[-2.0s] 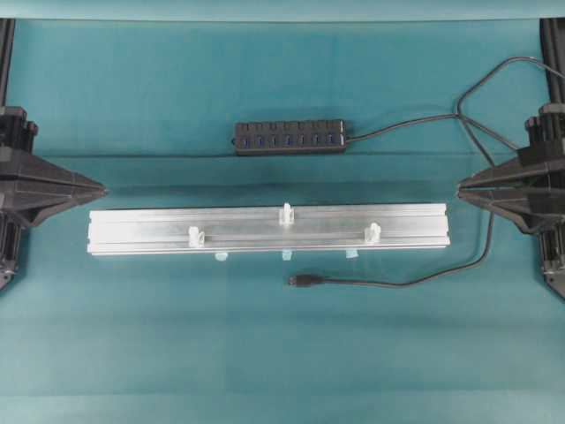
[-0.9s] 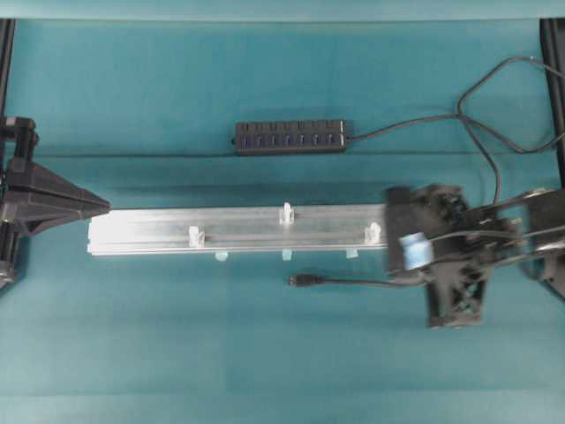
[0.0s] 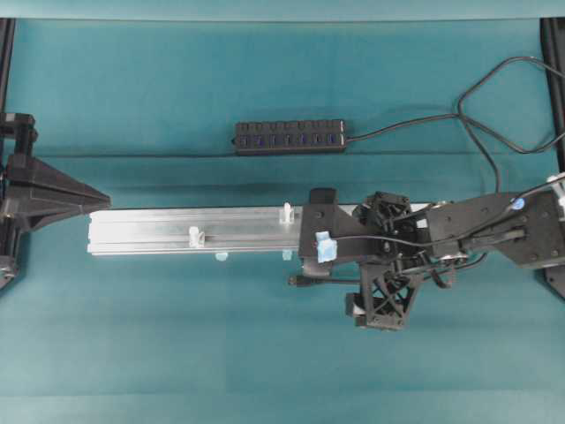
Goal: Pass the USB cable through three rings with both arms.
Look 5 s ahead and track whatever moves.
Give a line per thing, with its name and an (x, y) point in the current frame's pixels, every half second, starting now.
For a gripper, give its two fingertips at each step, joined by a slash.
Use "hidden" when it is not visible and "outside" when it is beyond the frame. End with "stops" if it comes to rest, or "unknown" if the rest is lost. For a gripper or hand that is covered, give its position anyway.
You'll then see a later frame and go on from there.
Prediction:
robot's right gripper: (345, 304)/(349, 254) (334, 295)/(338, 250) (325, 296)/(329, 254) (324, 295)/(327, 259) (325, 296)/(328, 260) (325, 297)/(328, 261) (327, 297)/(329, 261) (327, 293)/(329, 266) (327, 286)/(327, 280) stops

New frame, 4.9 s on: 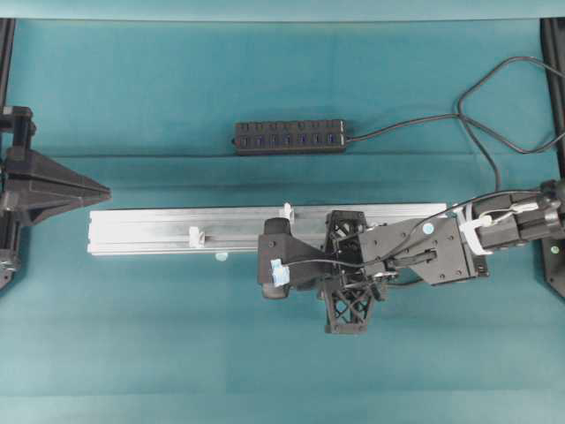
black USB cable: (472, 168) (477, 164) (484, 158) (493, 151) (501, 146) (509, 143) (508, 143) (504, 144) (501, 145) stops
robot's left gripper: (105, 190)/(105, 192) (105, 187)/(104, 189) (105, 186)/(105, 188) (105, 186)/(104, 187) (103, 184)/(103, 186) (102, 182)/(102, 184) (102, 177)/(102, 179) (102, 177)/(102, 178) (102, 177)/(102, 178) (127, 181)/(127, 182) (192, 195)/(192, 197)
robot's right gripper: (328, 282)/(328, 281) (350, 270)/(350, 269) (382, 258)/(382, 257) (403, 230)/(403, 229) (440, 219)/(440, 219) (455, 221)/(455, 220) (444, 228)/(444, 227) (423, 232)/(423, 232) (410, 232)/(410, 232) (396, 233)/(396, 232) (396, 233)/(396, 232)

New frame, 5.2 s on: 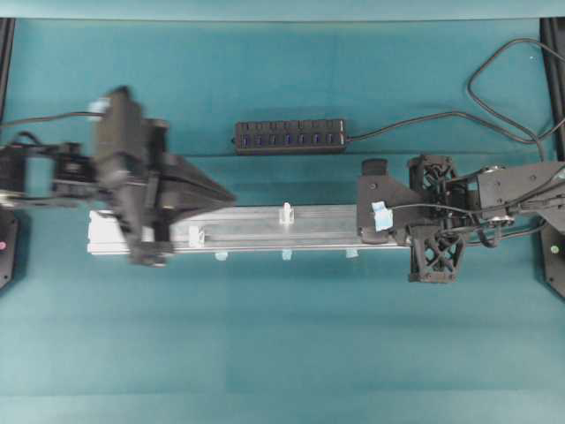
robot's left gripper: (227, 197)/(227, 198) (270, 201)/(270, 202) (285, 204)/(285, 206) (290, 199)/(293, 213) (321, 192)/(331, 243) (348, 195)/(347, 248) (351, 209)/(353, 261) (360, 212)/(363, 256) (363, 214)/(366, 254) (363, 227)/(364, 240) (363, 227)/(364, 240)
robot's right gripper: (396, 233)/(396, 232) (391, 233)/(391, 232) (391, 233)/(391, 232) (391, 233)/(391, 232) (389, 233)/(389, 232) (385, 233)/(385, 232) stops

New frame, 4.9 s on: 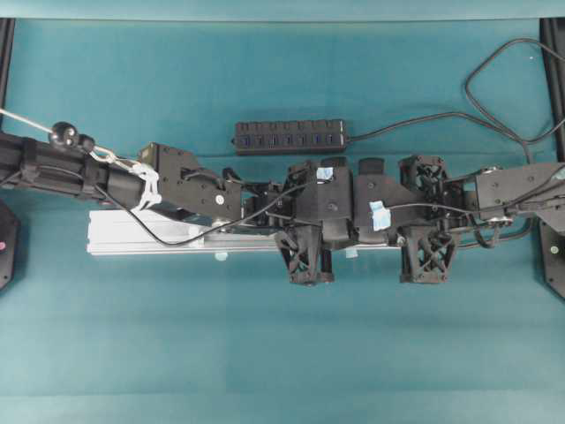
black USB cable: (492, 147) (490, 148) (486, 148) (481, 148) (478, 148) (478, 148) (478, 148) (477, 148) (474, 148) stops
robot's left gripper: (363, 227)/(364, 240) (358, 227)/(359, 240) (351, 225)/(352, 238) (334, 221)/(335, 235) (337, 215)/(337, 229) (337, 212)/(337, 226) (336, 210)/(336, 224) (320, 190)/(322, 241) (270, 182)/(272, 235) (261, 184)/(263, 236) (261, 181)/(263, 233)
robot's right gripper: (383, 233)/(383, 233) (383, 239)/(383, 227) (382, 252)/(384, 208) (365, 246)/(367, 201) (348, 246)/(350, 202) (341, 218)/(341, 216) (339, 216)/(340, 214) (337, 214)/(337, 212) (324, 210)/(324, 209) (319, 208)/(320, 206) (319, 207)/(319, 206)

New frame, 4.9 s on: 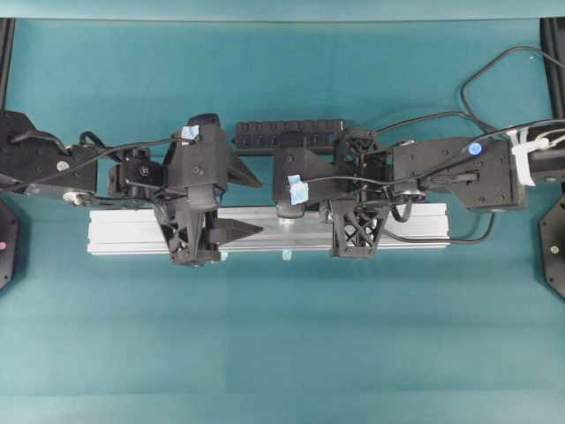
black USB cable: (471, 147) (469, 147) (465, 146) (463, 145) (462, 145) stops
robot's left gripper: (261, 181)/(263, 233) (256, 180)/(258, 231) (236, 173)/(239, 223) (239, 179)/(243, 227) (258, 178)/(264, 224) (271, 182)/(276, 221) (269, 182)/(273, 220) (272, 187)/(276, 226) (277, 193)/(280, 227) (278, 205)/(279, 218) (275, 205)/(276, 218)
robot's right gripper: (321, 208)/(321, 206) (317, 211)/(317, 209) (303, 212)/(303, 210) (299, 212)/(299, 211) (294, 211)/(294, 210) stops

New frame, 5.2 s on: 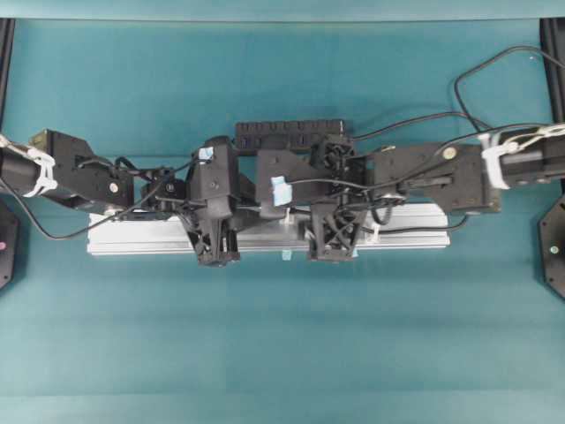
black USB cable: (458, 145) (455, 145) (450, 146) (446, 148) (441, 148) (441, 148) (439, 149) (437, 150) (435, 151) (430, 153) (425, 155)
robot's left gripper: (274, 205)/(275, 218) (263, 207)/(264, 220) (249, 206)/(250, 219) (243, 204)/(244, 217) (238, 199)/(239, 213) (238, 200)/(239, 213) (237, 199)/(238, 213) (213, 179)/(216, 228) (181, 174)/(183, 223) (146, 180)/(150, 228) (124, 187)/(126, 227)
robot's right gripper: (294, 220)/(295, 204) (293, 223)/(297, 171) (273, 220)/(278, 167) (273, 220)/(278, 167) (267, 230)/(270, 179) (247, 210)/(248, 197) (247, 207)/(247, 204) (247, 205)/(247, 202) (244, 212)/(244, 209) (233, 225)/(233, 222) (223, 231)/(223, 228)

